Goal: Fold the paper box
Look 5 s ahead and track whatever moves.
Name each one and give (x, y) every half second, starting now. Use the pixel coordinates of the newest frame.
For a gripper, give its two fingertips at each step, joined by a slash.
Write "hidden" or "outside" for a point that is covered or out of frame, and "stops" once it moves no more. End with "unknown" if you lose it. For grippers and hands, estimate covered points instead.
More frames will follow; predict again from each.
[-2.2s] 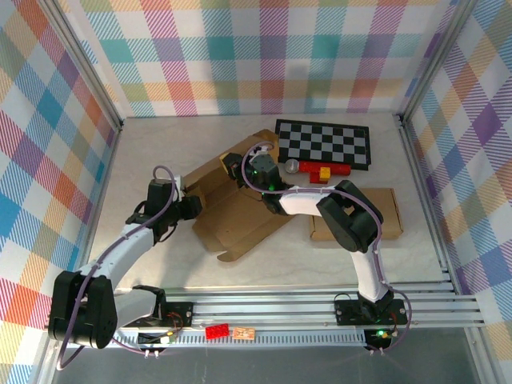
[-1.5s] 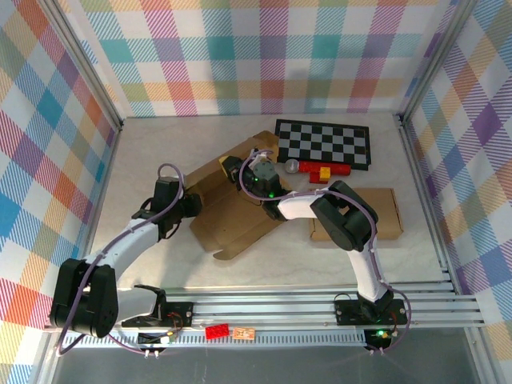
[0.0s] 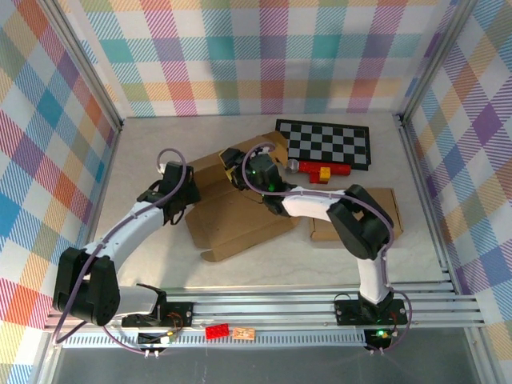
open brown cardboard box: (238, 197) (241, 183) (244, 169) (247, 161) (250, 158) (251, 157) (256, 146) (264, 130) (267, 138) (269, 147) (270, 152)
robot's left gripper: (187, 191)/(187, 191) (177, 172)/(178, 172) (181, 169)/(182, 168) (186, 168)/(187, 168) (188, 167)/(189, 166) (189, 166)/(190, 166) (191, 159)/(192, 159) (203, 150)/(204, 149) (210, 155)/(210, 155) (211, 163)/(212, 163) (212, 166)/(213, 166)
robot's right gripper: (221, 155)/(225, 166) (240, 122)/(251, 142) (289, 111)/(297, 121) (281, 123)/(294, 133) (280, 117)/(292, 124) (269, 120)/(281, 126) (270, 93)/(285, 97) (323, 53)/(329, 59) (308, 61)/(310, 67) (294, 69)/(295, 75) (287, 80)/(288, 85)

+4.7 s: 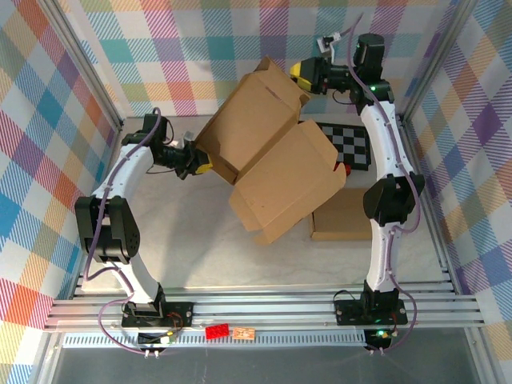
open brown cardboard box: (270, 150) (270, 154) (271, 160) (272, 165) (273, 168) (274, 169) (274, 171) (275, 173) (276, 172) (275, 171) (269, 176)
robot's right gripper: (291, 73)/(292, 78) (284, 82)/(286, 87) (276, 93)/(280, 94) (266, 108)/(276, 103) (269, 111)/(280, 104) (285, 108)/(285, 108) (285, 111)/(289, 108) (286, 108)/(287, 108) (290, 113)/(296, 110) (297, 115)/(298, 114) (290, 121)/(292, 121)

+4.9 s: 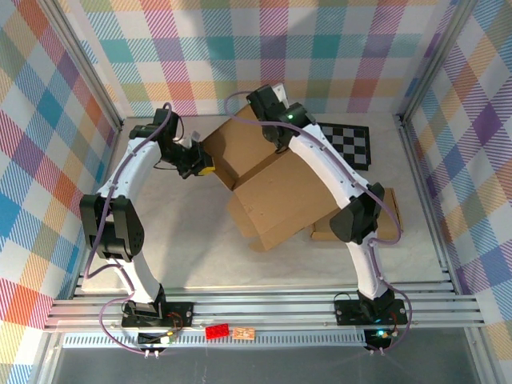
open brown cardboard box: (273, 171) (256, 194) (252, 208) (251, 210) (251, 212) (251, 213) (251, 214) (251, 214) (249, 209) stops
robot's left gripper: (214, 170)/(215, 169) (200, 182)/(200, 182) (200, 194)/(205, 190) (202, 192)/(202, 192) (200, 193)/(203, 191) (202, 195)/(203, 195) (200, 198)/(204, 196) (201, 200)/(201, 200) (198, 187)/(198, 186) stops
robot's right gripper: (294, 117)/(296, 116) (277, 143)/(279, 143) (276, 160)/(277, 160) (276, 166)/(278, 165) (278, 168)/(280, 168) (278, 169)/(280, 169) (278, 171)/(279, 171) (277, 171)/(279, 171) (276, 164)/(285, 162) (272, 161)/(281, 159) (281, 157)/(282, 157)

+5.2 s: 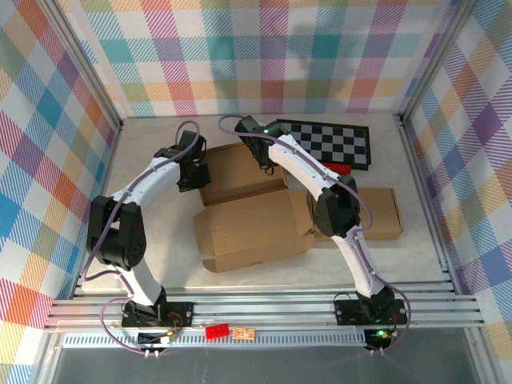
open brown cardboard box: (250, 206) (238, 196) (223, 182) (222, 182) (218, 178) (223, 175) (229, 175) (237, 175) (243, 175) (248, 174) (244, 171)
robot's left gripper: (199, 184)/(200, 184) (191, 176)/(201, 173) (181, 166)/(192, 159) (168, 183)/(180, 175) (137, 212)/(148, 200) (174, 199)/(178, 190) (180, 179)/(183, 169) (190, 167)/(194, 158) (202, 161)/(206, 152) (212, 160)/(216, 152) (195, 162)/(201, 153)
robot's right gripper: (281, 157)/(282, 157) (273, 150)/(275, 150) (274, 157)/(275, 157) (273, 197)/(273, 198) (268, 207)/(268, 208) (267, 208)/(267, 209) (257, 208)/(262, 217) (242, 165)/(254, 174) (212, 140)/(225, 144) (212, 150)/(223, 153) (215, 152)/(216, 152)

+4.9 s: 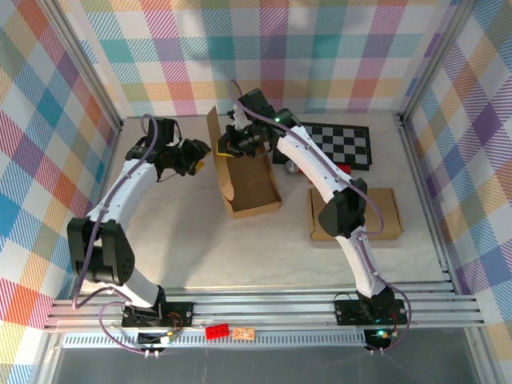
open brown cardboard box: (245, 171) (232, 182) (231, 191) (242, 194) (249, 195) (251, 196) (252, 196) (253, 194) (253, 190) stops
robot's left gripper: (204, 162)/(210, 153) (168, 167)/(177, 158) (154, 198)/(164, 191) (175, 214)/(188, 212) (190, 196)/(205, 198) (193, 192)/(205, 195) (199, 197)/(203, 199) (200, 198)/(200, 198) (197, 189)/(197, 189) (198, 183)/(198, 183) (198, 181)/(198, 181)
robot's right gripper: (218, 153)/(218, 153) (205, 157)/(205, 157) (221, 158)/(221, 158) (235, 155)/(236, 156) (237, 154)/(238, 155) (236, 157)/(236, 157) (234, 157)/(234, 158) (231, 146)/(245, 154) (290, 126)/(304, 125) (289, 158)/(299, 148) (285, 147)/(293, 138)

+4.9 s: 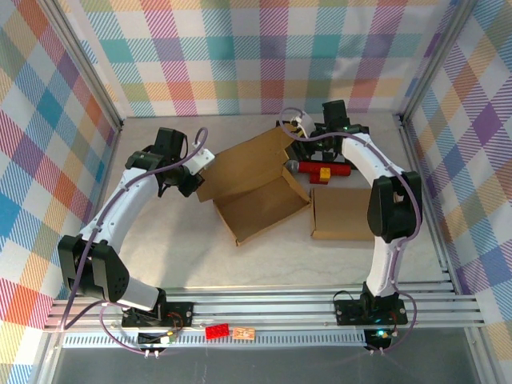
open brown cardboard box: (254, 186) (254, 186) (254, 185) (253, 185) (251, 188) (248, 191) (245, 194) (245, 194) (245, 194) (242, 187) (233, 172)
robot's left gripper: (198, 181)/(198, 181) (198, 181)/(198, 181) (198, 181)/(198, 181) (199, 179)/(199, 179) (189, 172)/(205, 183) (175, 173)/(195, 179) (178, 178)/(194, 183) (186, 182)/(193, 184) (191, 181)/(194, 181) (192, 176)/(193, 176) (183, 158)/(184, 158)
robot's right gripper: (285, 150)/(295, 140) (286, 146)/(296, 135) (286, 143)/(296, 130) (287, 142)/(289, 140) (283, 151)/(283, 150) (285, 155)/(286, 155) (286, 156)/(286, 156) (286, 156)/(286, 156) (284, 157)/(284, 157) (280, 156)/(280, 156) (269, 143)/(269, 143)

